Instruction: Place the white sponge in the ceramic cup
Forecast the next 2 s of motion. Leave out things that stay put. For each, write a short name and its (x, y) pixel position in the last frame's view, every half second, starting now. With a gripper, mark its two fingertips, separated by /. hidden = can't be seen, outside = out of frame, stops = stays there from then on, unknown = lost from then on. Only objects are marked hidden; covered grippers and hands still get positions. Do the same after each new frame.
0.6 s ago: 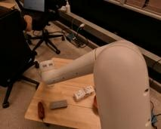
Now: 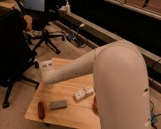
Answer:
white sponge: hidden hidden hidden (41, 83) (36, 92)
robot's right gripper: (41, 75)/(51, 70) (41, 75)/(51, 70) (42, 76)/(53, 70) (55, 77)/(72, 71) (56, 77)/(73, 71)

